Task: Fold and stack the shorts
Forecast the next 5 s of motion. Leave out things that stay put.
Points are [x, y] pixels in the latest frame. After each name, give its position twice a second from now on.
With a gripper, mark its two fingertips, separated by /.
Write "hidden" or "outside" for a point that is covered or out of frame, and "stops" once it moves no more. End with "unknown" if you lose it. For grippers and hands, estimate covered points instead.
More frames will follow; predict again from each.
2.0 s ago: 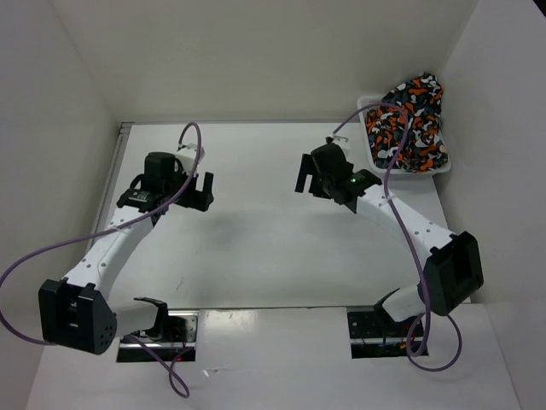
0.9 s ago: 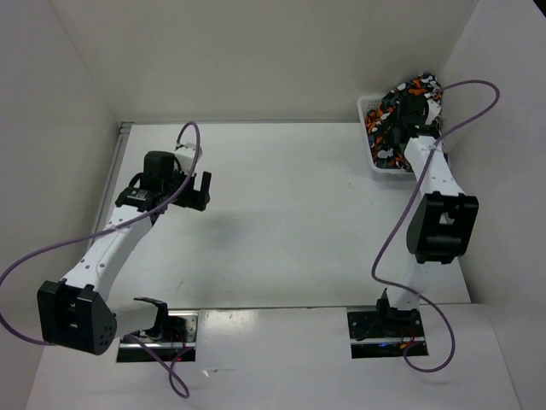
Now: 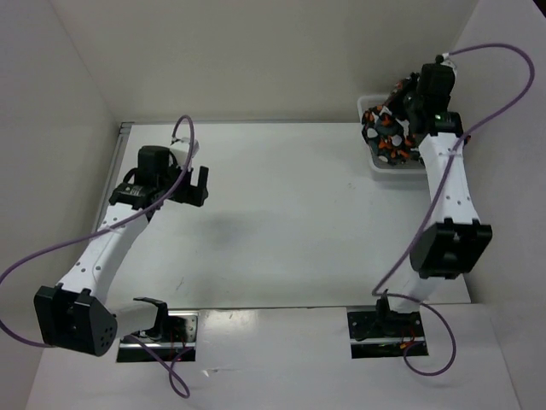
orange camouflage shorts: [408, 122] [307, 189] [252, 254] [250, 256] [249, 254] [248, 245] [245, 229] [245, 229] [257, 206] [269, 191] [272, 189]
robot's left gripper: [180, 185]/[207, 193] [155, 146]/[184, 152] [174, 195]/[195, 201] [191, 228]/[214, 237] [220, 219]/[220, 219] [204, 192]/[204, 192] [218, 194]/[239, 204] [233, 197]/[240, 199] [198, 176]/[198, 176] [190, 181]/[212, 186] [212, 189]/[226, 192]
robot's right gripper: [388, 100]/[388, 100] [314, 115]/[317, 116] [302, 188]/[317, 192] [283, 233]/[307, 237] [302, 260]/[302, 260] [287, 152]/[297, 157] [288, 200]/[312, 208] [272, 264]/[281, 266] [301, 197]/[302, 197] [301, 193]/[315, 199] [296, 234]/[314, 244]

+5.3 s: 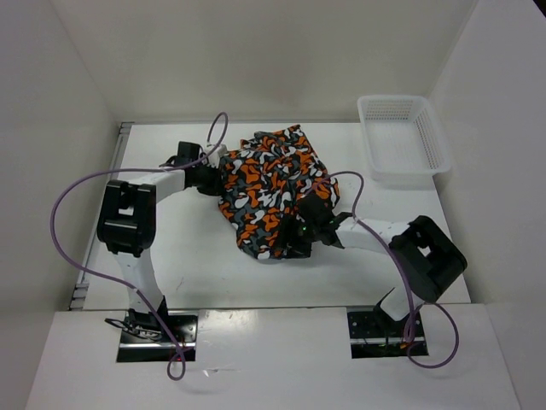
orange camouflage shorts: [273, 189] [274, 176] [271, 185] [269, 197] [269, 198] [269, 198] [266, 189] [268, 188] [271, 194] [271, 195] [276, 184]
robot's left gripper: [225, 193]/[225, 193] [211, 162]/[211, 162] [194, 181]/[213, 187] [180, 203]/[198, 207] [179, 242]/[201, 245] [189, 236]/[193, 237] [189, 223]/[189, 223] [183, 203]/[183, 203] [185, 214]/[185, 214] [185, 214]/[185, 214] [173, 176]/[173, 176]
robot's right gripper: [272, 250]/[286, 255] [302, 190]/[302, 190] [317, 196]/[331, 200] [329, 216]/[343, 225] [328, 232]/[339, 246] [325, 249]/[334, 265] [319, 248]/[324, 255] [323, 217]/[323, 217] [323, 246]/[329, 253] [319, 250]/[329, 263] [324, 180]/[324, 180]

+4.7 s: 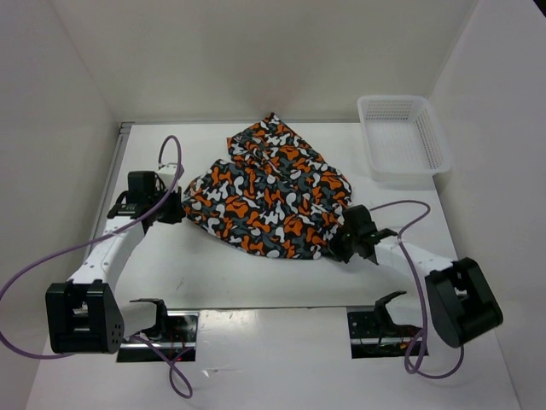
orange camouflage shorts: [271, 195] [279, 180] [289, 193] [290, 192] [289, 192] [281, 196] stops
robot's left gripper: [185, 213]/[185, 213] [159, 142]/[159, 142] [194, 221]/[208, 225] [214, 256]/[231, 267] [212, 233]/[212, 233] [162, 215]/[188, 219] [183, 256]/[205, 260] [194, 230]/[206, 233] [199, 232]/[199, 232] [199, 230]/[199, 230] [186, 215]/[186, 215]
robot's right gripper: [321, 249]/[323, 253] [334, 151]/[334, 151] [332, 223]/[349, 238] [341, 212]/[357, 230] [342, 213]/[357, 231] [330, 243]/[344, 261] [326, 246]/[339, 262] [326, 252]/[338, 268] [316, 250]/[325, 261] [313, 239]/[316, 242] [324, 235]/[324, 235]

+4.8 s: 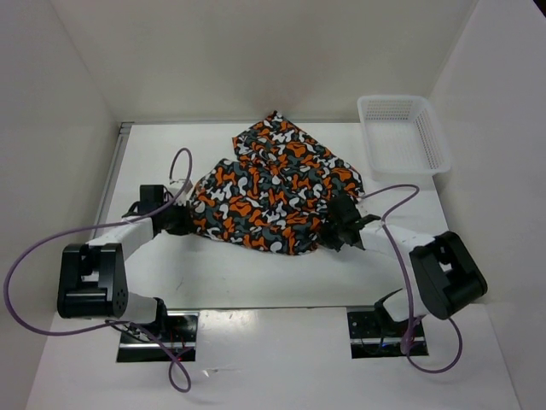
orange camouflage shorts: [278, 190] [282, 192] [282, 199] [282, 201] [281, 195] [280, 183] [261, 165] [222, 174] [247, 197] [261, 193] [255, 188]
robot's left gripper: [196, 228]/[196, 228] [188, 221]/[188, 221] [177, 241]/[197, 242] [184, 235]/[201, 237] [195, 233]/[195, 233] [181, 179]/[181, 179] [134, 90]/[134, 90] [93, 55]/[93, 55] [165, 104]/[165, 104] [185, 114]/[185, 114] [146, 79]/[146, 79]
robot's right gripper: [318, 240]/[318, 240] [327, 249]/[327, 249] [329, 256]/[329, 256] [329, 257]/[329, 257] [329, 256]/[329, 256] [327, 220]/[327, 220] [350, 146]/[350, 146] [352, 176]/[352, 176] [324, 167]/[324, 167] [324, 159]/[324, 159] [338, 118]/[338, 118]

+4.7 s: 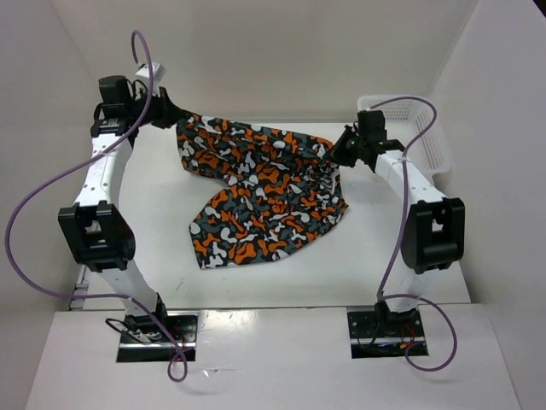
orange camouflage shorts: [262, 188] [251, 188] [241, 188] [235, 194] [242, 204] [248, 214] [254, 234] [258, 249] stops
robot's left gripper: [184, 112]/[184, 112] [113, 59]/[113, 59] [79, 35]/[79, 35] [150, 83]/[150, 83] [166, 124]/[166, 124] [165, 154]/[165, 154] [177, 207]/[177, 207] [193, 269]/[199, 274] [198, 258]/[212, 272] [188, 248]/[210, 256] [200, 235]/[206, 237]
robot's right gripper: [327, 156]/[327, 156] [349, 115]/[349, 115] [365, 124]/[365, 124] [325, 154]/[325, 154] [306, 159]/[306, 159] [311, 171]/[311, 171] [321, 197]/[321, 197] [328, 233]/[329, 234] [332, 222]/[339, 230] [326, 216]/[341, 235] [326, 234]/[336, 247]

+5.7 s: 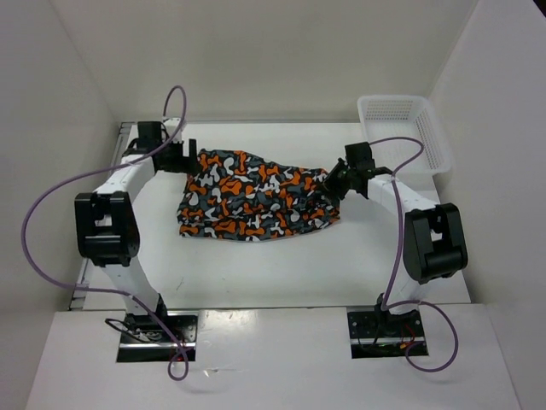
orange camouflage shorts: [253, 197] [253, 198] [253, 198] [252, 198] [252, 204] [253, 214] [253, 214] [254, 214] [255, 214] [256, 213] [258, 210]
robot's left gripper: [178, 166]/[200, 168] [175, 220]/[193, 219] [179, 218]/[192, 217] [186, 205]/[186, 205] [181, 205]/[181, 205] [173, 210]/[192, 212] [203, 215]/[203, 215] [201, 198]/[201, 198] [219, 201]/[219, 201] [207, 199]/[207, 199] [198, 198]/[198, 198]
robot's right gripper: [316, 189]/[317, 190] [316, 200]/[316, 200] [315, 201]/[316, 202] [315, 202]/[316, 203] [323, 205]/[324, 206] [325, 207]/[341, 221] [323, 228]/[323, 228] [325, 201]/[342, 217] [333, 230]/[346, 250] [331, 233]/[340, 249] [338, 218]/[338, 218]

